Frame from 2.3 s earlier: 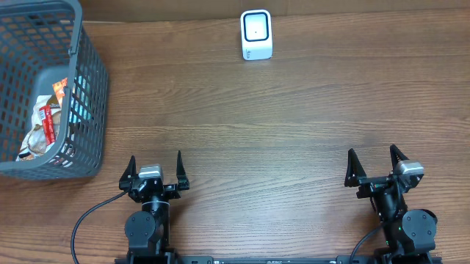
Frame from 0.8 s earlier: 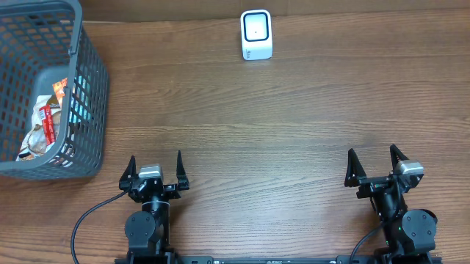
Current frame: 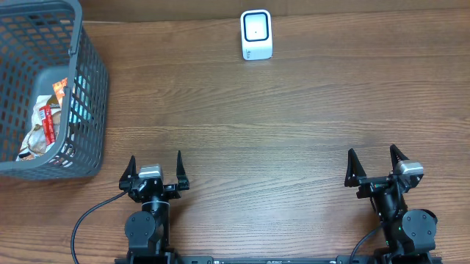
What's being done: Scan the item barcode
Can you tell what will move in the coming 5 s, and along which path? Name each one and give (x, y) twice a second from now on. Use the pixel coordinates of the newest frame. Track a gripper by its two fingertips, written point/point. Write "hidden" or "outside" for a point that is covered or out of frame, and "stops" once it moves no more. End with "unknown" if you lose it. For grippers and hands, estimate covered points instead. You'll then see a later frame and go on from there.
robot's left gripper: (138, 157)/(177, 153) (138, 157)/(177, 153) (138, 157)/(177, 153) (138, 157)/(177, 153) (138, 157)/(177, 153) (138, 157)/(177, 153) (138, 157)/(177, 153) (138, 157)/(177, 153) (139, 158)/(177, 153) (140, 162)/(178, 157) (138, 142)/(179, 139)

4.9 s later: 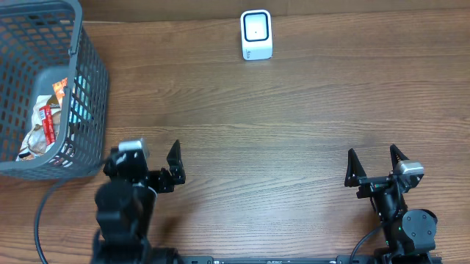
robot's left gripper: (134, 148)/(175, 143) (157, 124)/(195, 123) (159, 105)/(183, 104) (137, 97)/(175, 91) (119, 92)/(164, 84) (7, 76)/(49, 49) (1, 117)/(33, 88) (23, 121)/(53, 98) (49, 113)/(76, 97) (52, 98)/(81, 86) (65, 110)/(94, 98)

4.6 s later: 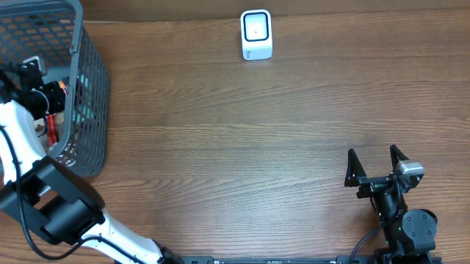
small orange box: (64, 90) (67, 87) (68, 86) (37, 68) (6, 51) (32, 48) hidden hidden hidden hidden hidden
teal wipes packet: (81, 100) (81, 98) (81, 96) (46, 68) (11, 39) (43, 40) (136, 68) (230, 96) (306, 120) stops
jar with green lid: hidden hidden hidden hidden (31, 58) (69, 58) (151, 86) (234, 114) (301, 139) stops
robot's left gripper: (56, 100)/(85, 88) (67, 111)/(95, 100) (77, 110)/(94, 103) (63, 103)/(81, 96) (8, 66)/(31, 56) (42, 69)/(68, 59) (136, 79)/(161, 74) (242, 101)/(266, 104) (290, 132)/(311, 135) (293, 134)/(313, 135) (295, 134)/(314, 135)

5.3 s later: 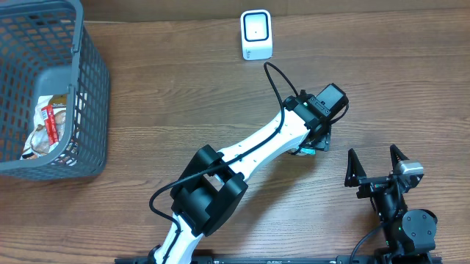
small orange box: hidden hidden hidden (308, 118) (308, 118) (308, 118) (308, 118) (305, 117) (285, 107) (248, 112) hidden
robot's left gripper: (291, 138)/(319, 141) (289, 139)/(324, 143) (291, 121)/(330, 127) (272, 102)/(296, 104) (286, 104)/(297, 107) (289, 111)/(300, 114) (294, 119)/(306, 122) (302, 122)/(302, 122) (276, 107)/(276, 107) (236, 113)/(236, 113) (234, 136)/(234, 136)

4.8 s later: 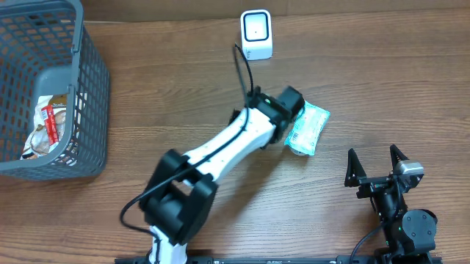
small orange box: hidden (236, 135) (238, 137) (239, 139) (239, 139) (239, 139) (241, 139) (245, 139) stops
robot's left gripper: (234, 131)/(234, 131) (234, 138)/(234, 138) (233, 139)/(238, 141) (239, 137)/(243, 138) (243, 133)/(252, 136) (228, 121)/(263, 123) (230, 144)/(259, 146) (241, 144)/(249, 144) (243, 138)/(252, 139) (232, 120)/(256, 120) (268, 104)/(291, 107)

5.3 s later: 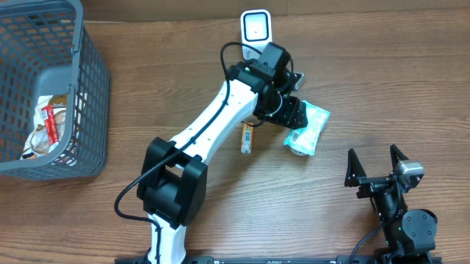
teal wipes packet: (307, 128) (306, 127) (306, 127) (301, 120) (280, 119) (271, 137) (271, 146) stops
robot's left gripper: (284, 119)/(304, 123) (290, 127)/(304, 130) (300, 129)/(300, 129) (292, 119)/(292, 119) (271, 116)/(271, 116) (277, 135)/(277, 135) (269, 120)/(282, 120) (214, 106)/(236, 104) (210, 110)/(233, 107) (207, 111)/(224, 109) (213, 129)/(229, 127)

